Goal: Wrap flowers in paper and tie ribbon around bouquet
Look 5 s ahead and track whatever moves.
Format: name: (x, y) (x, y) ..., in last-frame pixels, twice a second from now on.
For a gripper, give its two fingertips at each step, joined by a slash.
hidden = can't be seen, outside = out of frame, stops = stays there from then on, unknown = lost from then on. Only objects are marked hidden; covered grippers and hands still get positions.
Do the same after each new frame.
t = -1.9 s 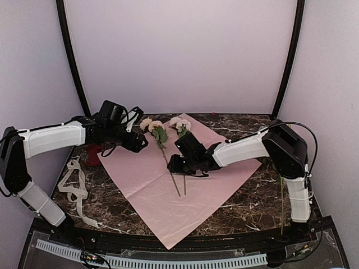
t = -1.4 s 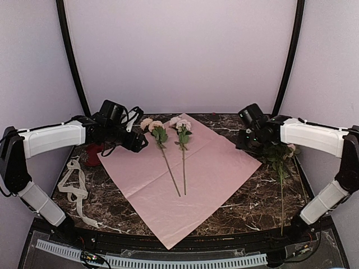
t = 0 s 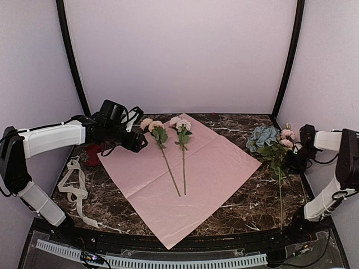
peach flower stem: (161, 149) (161, 149) (161, 149) (161, 149) (160, 150) (155, 153) (155, 153) (155, 153) (154, 153) stops
blue hydrangea bunch: (268, 152) (271, 152) (280, 146) (272, 122) (220, 107) (171, 155) (171, 155) (171, 155) (170, 149) (167, 133) (165, 134)
pink rose stem: (282, 169) (281, 169) (269, 170) stops
robot's right gripper: (282, 168)/(288, 171) (282, 172)/(285, 174) (283, 165)/(284, 165) (285, 129)/(286, 129) (222, 127)/(222, 127) (182, 154)/(183, 155) (178, 159)/(187, 156) (184, 169)/(187, 168) (185, 170)/(186, 170) (173, 137)/(174, 137) (169, 151)/(176, 151)

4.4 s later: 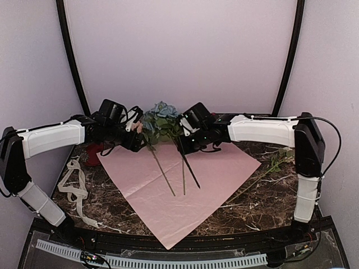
blue hydrangea bunch: (168, 133) (165, 133) (166, 138) (167, 141) stops
pink rose stem: (270, 170) (270, 170) (270, 170) (270, 170) (272, 167) (273, 149) (209, 122) (191, 141) (200, 144) stops
robot's right gripper: (179, 149)/(179, 149) (169, 147)/(170, 147) (215, 130)/(229, 133) (273, 155)/(290, 166) (276, 164)/(280, 167) (285, 131)/(285, 131) (194, 115)/(194, 116) (174, 121)/(189, 124) (273, 134)/(282, 136) (289, 153)/(298, 151) (291, 153)/(301, 150)

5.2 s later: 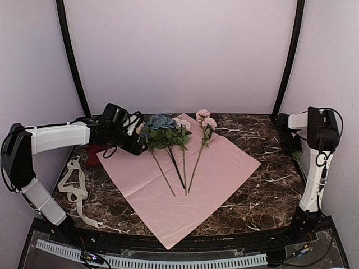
pink rose stem with bud: (296, 156) (296, 156) (296, 156) (296, 156) (296, 155) (285, 89) (204, 95) (161, 118) (161, 116) (169, 128) (173, 143)
robot's left gripper: (134, 141)/(148, 148) (133, 141)/(147, 148) (133, 141)/(147, 148) (133, 142)/(147, 149) (134, 143)/(148, 150) (136, 138)/(148, 145) (163, 120)/(168, 136) (161, 140)/(162, 141) (167, 133)/(168, 133) (173, 145)/(174, 145) (164, 155)/(174, 153)
robot's right gripper: (292, 153)/(301, 151) (302, 142)/(302, 142) (290, 136)/(302, 134) (286, 141)/(297, 137) (292, 140)/(292, 140) (287, 64)/(288, 64) (199, 55)/(199, 55) (157, 88)/(157, 88) (185, 91)/(198, 96) (203, 134)/(215, 135) (196, 151)/(206, 150)

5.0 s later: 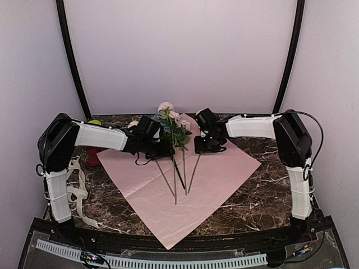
peach flower stem: (151, 151) (151, 151) (151, 151) (149, 151) (149, 151) (149, 151) (150, 151) (161, 151) (169, 151) stops
pale pink flower stem: (183, 148) (183, 148) (182, 148) (180, 148) (180, 148) (180, 149) (181, 149) (196, 149) (206, 149) stops
blue hydrangea bunch: (167, 141) (166, 141) (165, 141) (162, 141) (161, 141) (161, 142) (162, 142) (175, 142) (185, 142) stops
pink rose stem: (202, 144) (199, 145) (190, 149) (190, 150) (189, 151) (189, 151) (190, 151) (206, 151) (216, 151) stops
pink rose stem with bud: (173, 143) (172, 143) (172, 144) (174, 145) (174, 146) (174, 146) (176, 146) (190, 147) (204, 151) stops
pink wrapping paper: (177, 177) (177, 177) (177, 177) (175, 177) (175, 177) (174, 178) (174, 178) (191, 178) (202, 179) stops
robot's left gripper: (165, 155)/(174, 152) (145, 146)/(156, 144) (145, 163)/(153, 162) (149, 160)/(159, 161) (108, 167)/(123, 164) (109, 176)/(123, 172) (116, 176)/(127, 173) (126, 174)/(137, 172) (124, 165)/(136, 165) (141, 148)/(151, 149) (147, 142)/(155, 145)
robot's right gripper: (196, 150)/(207, 150) (197, 154)/(200, 154) (187, 161)/(190, 160) (193, 155)/(203, 153) (244, 159)/(264, 158) (238, 162)/(250, 162) (228, 160)/(232, 161) (254, 156)/(254, 156) (267, 154)/(276, 156) (233, 141)/(240, 141) (221, 144)/(228, 144)

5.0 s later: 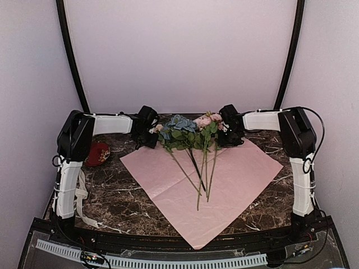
peach flower stem: (169, 151) (171, 151) (179, 149) (176, 149) (173, 150) (170, 150) stops
pale pink flower stem: (206, 149) (201, 148) (200, 147) stops
pink rose stem: (216, 151) (206, 150) (204, 149) (205, 149) stops
pink wrapping paper: (202, 179) (202, 178) (203, 178) (203, 178) (202, 178) (201, 178) (201, 178) (201, 176) (201, 172) (201, 168) (201, 166)
robot's left gripper: (147, 142)/(155, 145) (151, 139)/(159, 143) (157, 139)/(165, 143) (146, 130)/(156, 135) (168, 169)/(170, 189) (178, 220)/(169, 240) (192, 222)/(183, 239) (194, 220)/(192, 228) (193, 218)/(193, 218) (190, 197)/(190, 198) (188, 189)/(188, 190)
robot's right gripper: (221, 144)/(228, 144) (210, 144)/(216, 144) (208, 144)/(215, 143) (219, 133)/(227, 132) (203, 174)/(210, 171) (198, 197)/(205, 195) (199, 200)/(206, 198) (198, 200)/(204, 199) (197, 201)/(204, 200) (199, 183)/(206, 181) (203, 190)/(211, 187)

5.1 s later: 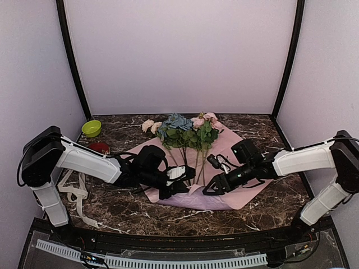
robot's left gripper: (188, 190)/(188, 190) (185, 179)/(187, 192) (170, 178)/(175, 191) (159, 182)/(166, 194) (176, 172)/(181, 185) (178, 189)/(181, 197) (177, 191)/(181, 198) (174, 192)/(179, 198) (152, 193)/(157, 197) (135, 182)/(140, 184) (171, 192)/(174, 195)
robot's right gripper: (204, 192)/(210, 190) (207, 189)/(207, 189) (203, 182)/(203, 182) (206, 184)/(206, 184) (206, 184)/(206, 184) (206, 181)/(210, 181) (203, 183)/(203, 183) (212, 199)/(212, 199) (219, 199)/(219, 199) stops

